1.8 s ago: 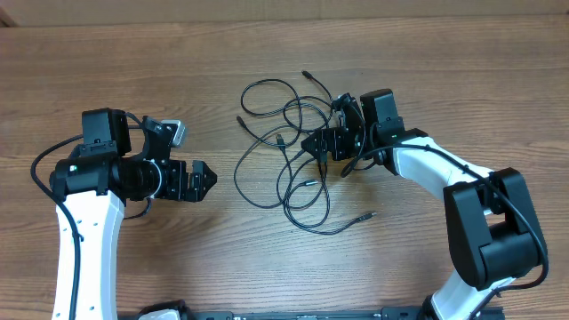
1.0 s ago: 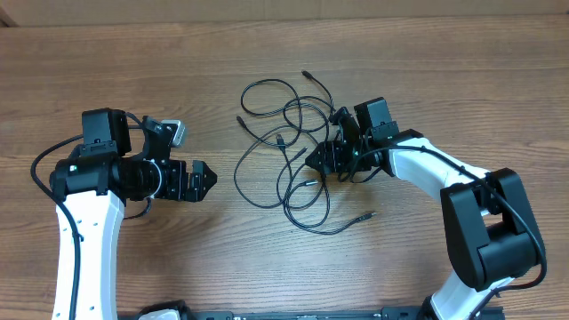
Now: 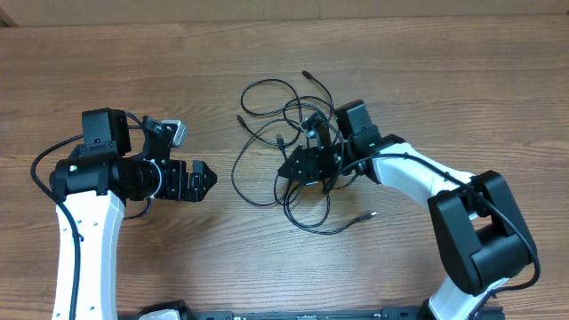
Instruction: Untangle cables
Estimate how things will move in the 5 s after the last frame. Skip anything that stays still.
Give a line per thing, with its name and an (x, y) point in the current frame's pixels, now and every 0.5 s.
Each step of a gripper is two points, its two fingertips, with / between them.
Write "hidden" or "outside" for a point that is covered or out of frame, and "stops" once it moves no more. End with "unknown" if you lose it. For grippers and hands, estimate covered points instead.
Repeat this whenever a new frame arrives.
black cable 1: (269, 162) (276, 149) (322, 100) (418, 58) hidden (561, 197) (560, 202) (559, 204) (559, 206) (548, 230) (548, 230)
robot's right gripper: (282, 173)/(292, 170) (301, 152)/(301, 152) (356, 36)/(356, 36) outside outside outside outside outside outside outside (505, 123)/(533, 150)

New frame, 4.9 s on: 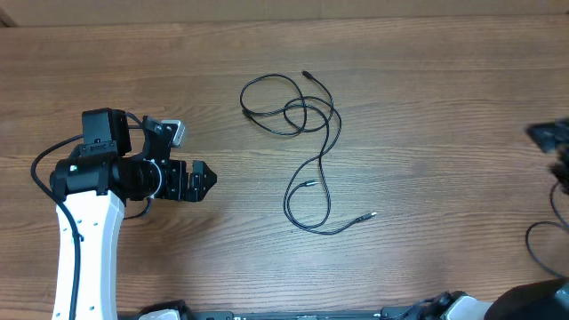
black cable 2: (292, 139) (292, 139) (292, 139) (292, 139) (292, 139) (292, 139) (289, 139) (284, 132) (297, 100) (363, 57) (494, 80)
robot's right gripper: (541, 134)/(562, 170) (410, 116)/(444, 120) (354, 135)/(385, 132) (330, 149)/(359, 143) (323, 160)/(351, 154) (313, 170)/(337, 164) (296, 175)/(320, 165) (301, 174)/(301, 174) (313, 67)/(313, 67) outside outside

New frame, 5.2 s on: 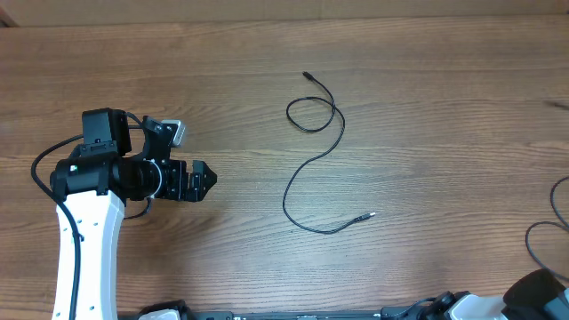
black cable 2: (560, 105) (560, 109) (559, 114) (551, 156) (551, 156) (551, 156) (551, 156) (551, 156) hidden hidden (551, 156)
black cable 3: (321, 156) (321, 156) (321, 156) (321, 156) (321, 156) (321, 156) (321, 156) (320, 156) (339, 97) (386, 55) (507, 63)
robot's right gripper: outside outside outside outside (511, 70)/(543, 99) (381, 94)/(411, 106) (347, 124)/(371, 135) (309, 127)/(330, 135) (309, 96)/(309, 96) outside outside

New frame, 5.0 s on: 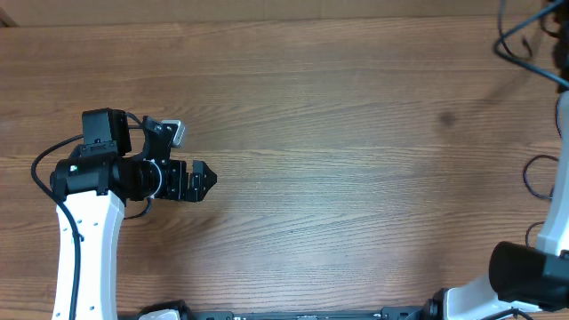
black cable 3: (507, 60) (515, 102) (476, 114) (481, 118) stops
robot's left gripper: (176, 174)/(215, 178) (176, 174)/(215, 178) (176, 174)/(215, 178) (176, 174)/(215, 178) (176, 174)/(215, 178) (176, 174)/(215, 178) (176, 174)/(215, 178) (176, 174)/(215, 178) (176, 174)/(215, 178) (167, 173)/(210, 180) (159, 173)/(206, 188)
robot's right gripper: outside outside (534, 69)/(539, 72) (512, 72)/(555, 95) (482, 85)/(522, 108) (418, 63)/(461, 72) (405, 60)/(449, 66) stops

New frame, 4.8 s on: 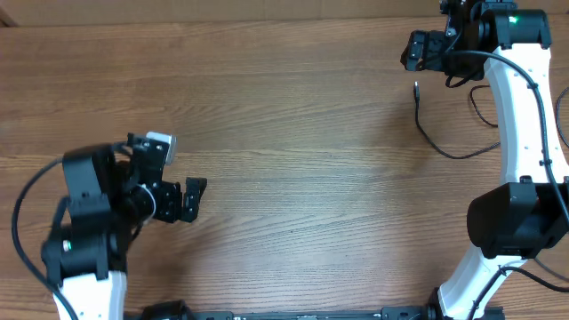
robot's left gripper: (158, 170)/(204, 183) (175, 176)/(219, 195) (180, 160)/(228, 190) (163, 171)/(216, 189) (157, 186)/(204, 189) (160, 186)/(208, 190) stops
robot's right gripper: (405, 61)/(449, 67) (405, 61)/(449, 67) (405, 61)/(449, 67) (405, 61)/(449, 67) (405, 61)/(449, 67) (405, 61)/(449, 67) (405, 61)/(449, 67) (405, 61)/(449, 67) (405, 61)/(449, 67) (413, 74)/(459, 79) (447, 40)/(505, 42)

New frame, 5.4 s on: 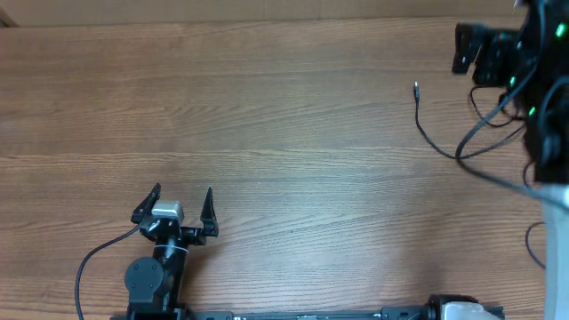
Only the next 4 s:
robot's right gripper: (460, 33)/(523, 35) (438, 104)/(495, 102) (435, 139)/(494, 134) (428, 165)/(484, 160) (416, 174)/(466, 170) (414, 179)/(462, 176) (429, 170)/(484, 166) (407, 181)/(456, 176) (407, 180)/(455, 176)

